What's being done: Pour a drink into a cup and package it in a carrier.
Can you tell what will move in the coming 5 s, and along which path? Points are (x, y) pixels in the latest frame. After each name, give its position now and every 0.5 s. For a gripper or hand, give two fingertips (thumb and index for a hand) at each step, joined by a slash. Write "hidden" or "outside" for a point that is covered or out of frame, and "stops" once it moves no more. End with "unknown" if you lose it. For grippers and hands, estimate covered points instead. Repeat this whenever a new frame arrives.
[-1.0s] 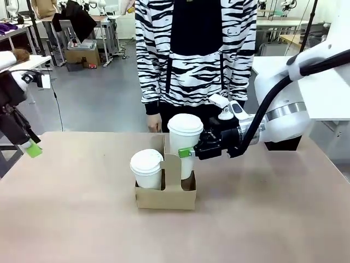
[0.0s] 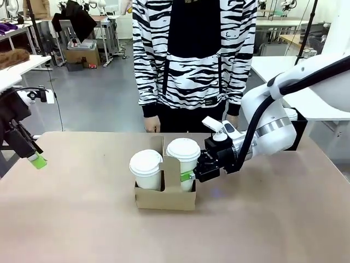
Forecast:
white lidded paper cup: (183, 168) (183, 174) (184, 174) (183, 175) (183, 175) (183, 175) (183, 175) (183, 175) (186, 170) (202, 140) (218, 111)
white lidded paper cup: (148, 175) (148, 174) (149, 173) (148, 175) (148, 175) (148, 175) (148, 175) (148, 175) (153, 170) (180, 144) (206, 118)
brown cardboard cup carrier: (165, 180) (165, 180) (165, 178) (165, 180) (165, 181) (165, 181) (165, 181) (165, 181) (169, 175) (190, 149) (211, 122)
hand on the left: (158, 132)/(153, 134) (157, 132)/(152, 134) (156, 131)/(152, 134) (155, 131)/(150, 134) (155, 131)/(150, 134) (154, 131)/(150, 134) (155, 131)/(150, 134) (165, 119)/(162, 123) (179, 104)/(177, 109) (199, 92)/(196, 98) (219, 80)/(215, 86)
robot's right gripper: (172, 165)/(180, 177) (172, 172)/(182, 186) (177, 166)/(187, 182) (196, 151)/(205, 166) (259, 140)/(264, 149) (321, 139)/(319, 146) (327, 140)/(323, 145) stops

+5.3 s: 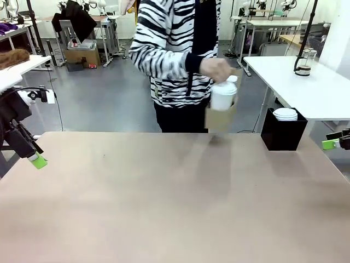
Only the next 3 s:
white lidded paper cup: (228, 94) hidden (291, 69) (305, 67) (308, 66) stops
white lidded paper cup: (222, 102) (270, 86) (304, 71) hidden hidden hidden hidden
brown cardboard cup carrier: (224, 106) (264, 87) (298, 72) (312, 68) stops
hand on the left: (231, 72)/(227, 79) (274, 62)/(272, 68) (309, 49)/(308, 55) (326, 47)/(329, 50) (316, 55)/(320, 53) (267, 87)/(271, 88) (237, 106)/(241, 109)

